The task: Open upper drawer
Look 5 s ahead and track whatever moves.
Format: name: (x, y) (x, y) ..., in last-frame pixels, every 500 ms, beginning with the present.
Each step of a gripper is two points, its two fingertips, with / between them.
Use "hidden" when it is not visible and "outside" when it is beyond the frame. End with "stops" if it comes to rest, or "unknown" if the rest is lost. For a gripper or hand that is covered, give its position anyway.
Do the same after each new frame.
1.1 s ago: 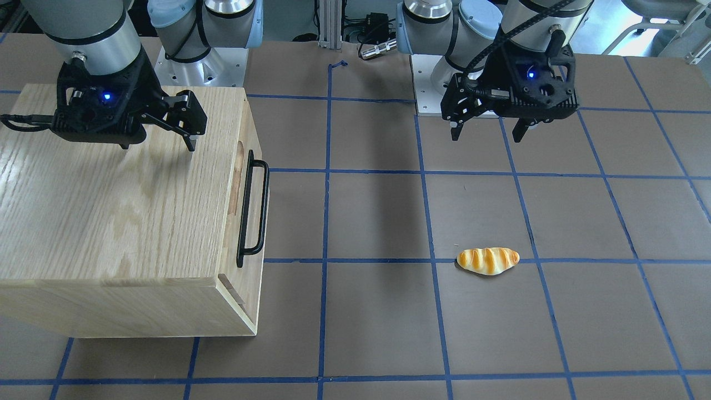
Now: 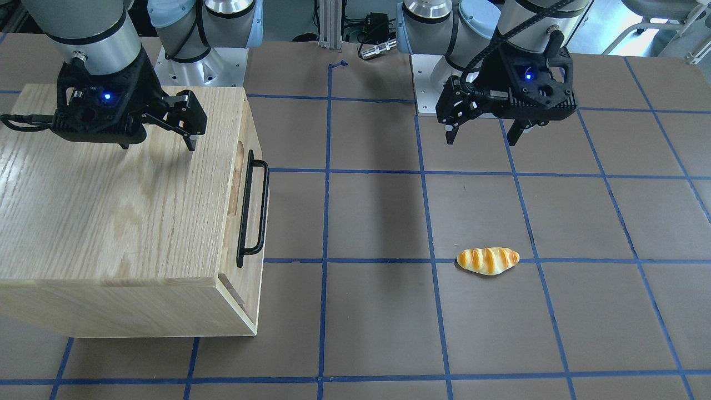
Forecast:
wooden drawer with black handle: (174, 207) (174, 207) (174, 207) (174, 207) (174, 207) (174, 207) (174, 207) (174, 207) (185, 207) (196, 207) (207, 207)
robot's left gripper: (508, 139)/(451, 139) (506, 142)/(450, 142) (467, 177)/(414, 177) (377, 197)/(326, 191) (326, 199)/(277, 195) (310, 204)/(261, 199) (310, 205)/(262, 201) (313, 205)/(266, 201) (325, 210)/(278, 205) (335, 209)/(288, 204) (346, 209)/(300, 205)

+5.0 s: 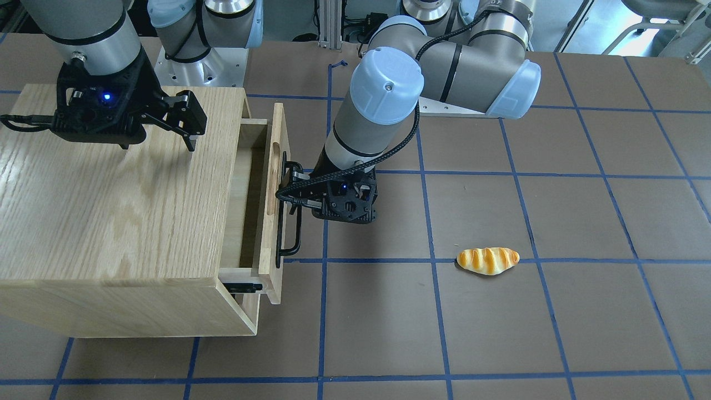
wooden drawer with black handle: (208, 207) (224, 207) (239, 207) (255, 207) (273, 207) (288, 207) (297, 207) (302, 207) stops
robot's left gripper: (347, 209)/(301, 206) (361, 210)/(315, 207) (369, 212)/(323, 209) (390, 210)/(344, 207) (407, 210)/(361, 207) (423, 207)/(377, 206) (431, 205)/(386, 206) (442, 205)/(397, 207) (450, 200)/(404, 202) (516, 158)/(463, 158) (531, 129)/(474, 130)

